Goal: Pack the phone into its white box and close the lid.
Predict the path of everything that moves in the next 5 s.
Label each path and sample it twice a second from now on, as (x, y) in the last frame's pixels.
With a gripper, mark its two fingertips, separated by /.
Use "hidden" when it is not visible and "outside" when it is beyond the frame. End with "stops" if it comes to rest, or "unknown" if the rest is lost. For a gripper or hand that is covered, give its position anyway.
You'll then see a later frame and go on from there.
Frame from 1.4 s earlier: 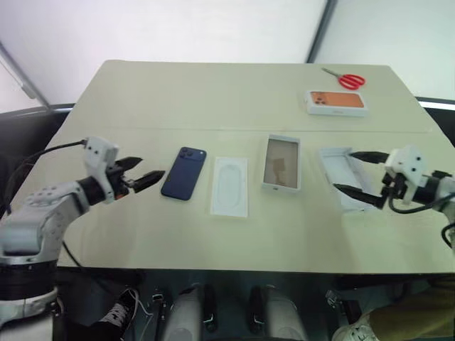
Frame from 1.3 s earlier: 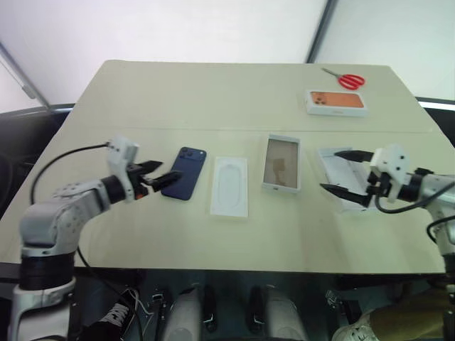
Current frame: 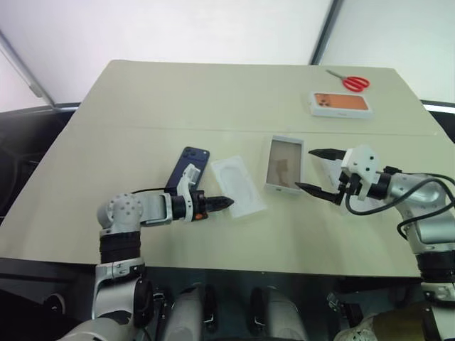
white moulded insert tray: (238, 186) (226, 168) (212, 150) (218, 134) (232, 148) (242, 158) (254, 170) (254, 176) (252, 177) stops
white box base with brown interior: (284, 165) (285, 165) (285, 164) (267, 174) (254, 183) stops
left gripper: (234, 201)/(232, 203) (219, 185)/(218, 187) (205, 170)/(204, 172) (209, 155)/(208, 157) (220, 169)/(219, 171) (230, 177)/(229, 179) (240, 186)/(239, 188) (235, 177)/(232, 178) (214, 153)/(210, 156) (199, 155)/(196, 160) (195, 156)/(191, 161)
right gripper: (308, 152)/(294, 183) (294, 166)/(284, 188) (276, 183)/(272, 194) (265, 192)/(261, 200) (268, 187)/(264, 210) (293, 177)/(285, 200) (302, 168)/(292, 190) (292, 163)/(283, 181) (264, 153)/(260, 161) (246, 179)/(246, 181) (240, 181)/(240, 183)

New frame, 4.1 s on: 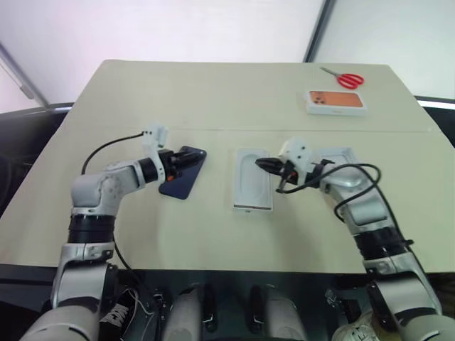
left gripper: (205, 154)/(201, 158) (198, 156)/(194, 161) (195, 155)/(191, 161) (195, 155)/(191, 161) (194, 157)/(190, 162) (178, 158)/(174, 161) (169, 167)/(166, 170) (174, 173)/(170, 175) (180, 173)/(176, 175) (191, 175)/(184, 177) (191, 177)/(187, 179)
right gripper: (255, 161)/(255, 163) (244, 183)/(244, 185) (240, 175)/(240, 178) (242, 160)/(242, 162) (241, 172)/(241, 174) (227, 162)/(227, 164) (207, 164)/(207, 166) (200, 173)/(199, 176) stops

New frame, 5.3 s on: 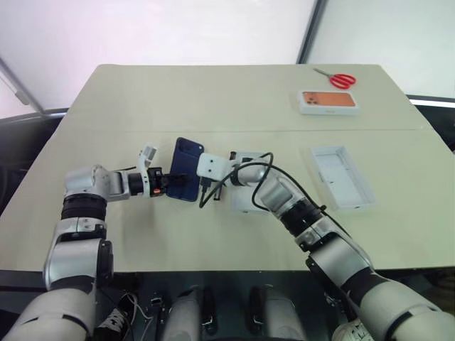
dark blue phone: (185, 169) (176, 161) (182, 154) (187, 152) (189, 154) (189, 154) (191, 156) (195, 156) (207, 163) (222, 178) (221, 180)
white moulded insert tray: (250, 180) (252, 180) (251, 179) (255, 179) (254, 179) (251, 178) (235, 181) (231, 186) stops
white box base with brown interior: (250, 183) (252, 182) (251, 181) (255, 181) (254, 181) (251, 180) (235, 183) (231, 188) stops
left gripper: (192, 178)/(188, 180) (184, 169)/(181, 172) (191, 159)/(189, 163) (196, 158)/(194, 161) (198, 160)/(196, 163) (198, 160)/(196, 163) (199, 161)/(197, 165) (203, 163)/(201, 166) (216, 170)/(214, 173) (231, 182)/(227, 185) (234, 176)/(227, 182)
right gripper: (200, 174)/(199, 177) (210, 160)/(204, 180) (236, 183)/(235, 211) (247, 201)/(247, 212) (248, 201)/(246, 211) (249, 201)/(246, 209) (232, 205)/(229, 212) (223, 207)/(221, 224) (233, 187)/(230, 205) (264, 179)/(260, 195) (258, 175)/(254, 191)

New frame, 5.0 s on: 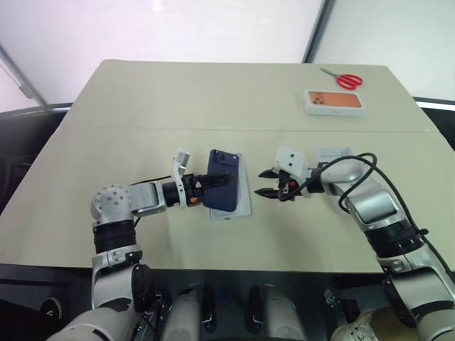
dark blue phone: (221, 180) (228, 185) (230, 184) (230, 186) (230, 186) (236, 187) (274, 178) (310, 182) (313, 183) (306, 180) (304, 179)
white moulded insert tray: (230, 185) (232, 186) (232, 186) (232, 186) (232, 186) (237, 187) (274, 178) (311, 183) (313, 183) (306, 180) (304, 180)
white box base with brown interior: (230, 187) (232, 188) (232, 188) (232, 188) (232, 188) (237, 188) (274, 180) (310, 184) (313, 185) (306, 182) (304, 181)
white box lid with blue phone picture: (348, 179) (349, 180) (349, 180) (349, 180) (349, 180) (351, 180) (367, 186) (367, 186) (367, 186) (368, 181) (363, 179)
left gripper: (234, 176)/(227, 182) (235, 188)/(227, 191) (232, 183)/(225, 185) (215, 177)/(211, 179) (197, 178)/(195, 180) (218, 189)/(216, 191) (255, 178)/(253, 180) (290, 183)/(289, 185) (293, 181)/(291, 183) (264, 162)/(262, 164) (223, 146)/(238, 167)
right gripper: (258, 175)/(254, 191) (252, 173)/(248, 189) (250, 173)/(245, 190) (250, 172)/(246, 189) (256, 175)/(256, 178) (255, 183)/(255, 185) (292, 176)/(292, 179) (329, 181)/(329, 184) (333, 183)/(333, 185) (326, 168)/(326, 170) (341, 152)/(321, 169)

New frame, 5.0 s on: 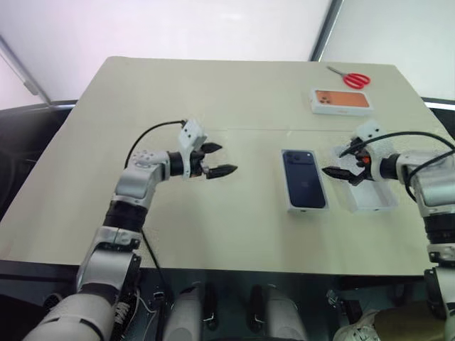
white box lid with blue phone picture: (363, 179) (363, 179) (363, 179) (351, 164) (303, 114) (255, 158) (272, 167) (284, 169) (296, 173) (302, 177) (308, 178)
left gripper: (223, 146)/(238, 167) (220, 151)/(230, 180) (221, 155)/(230, 187) (221, 153)/(232, 184) (218, 148)/(232, 177) (218, 148)/(230, 167) (262, 165)/(262, 167) (274, 167)/(274, 170) (282, 169)/(281, 171) (266, 170)/(266, 172) (266, 174)/(266, 176)
right gripper: (341, 152)/(321, 169) (348, 183)/(326, 191) (343, 185)/(339, 188) (335, 168)/(332, 172) (292, 117)/(289, 118) (252, 164)/(249, 163) (268, 168)/(264, 166) (294, 151)/(290, 147) (323, 140)/(319, 136) (323, 150)/(321, 164) (326, 158)/(325, 178)

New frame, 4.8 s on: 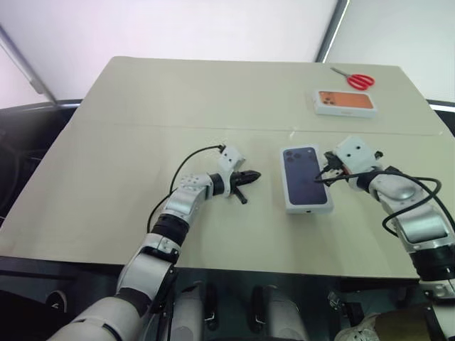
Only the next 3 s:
left gripper: (261, 173)/(260, 175) (275, 175)/(274, 177) (289, 176)/(288, 178) (291, 175)/(290, 177) (299, 150)/(298, 152) (305, 179)/(305, 182) (271, 162)/(280, 176)
right gripper: (325, 155)/(323, 177) (328, 162)/(326, 179) (331, 168)/(329, 181) (332, 173)/(330, 183) (328, 147)/(326, 160) (316, 166)/(314, 176) (295, 178)/(285, 193)

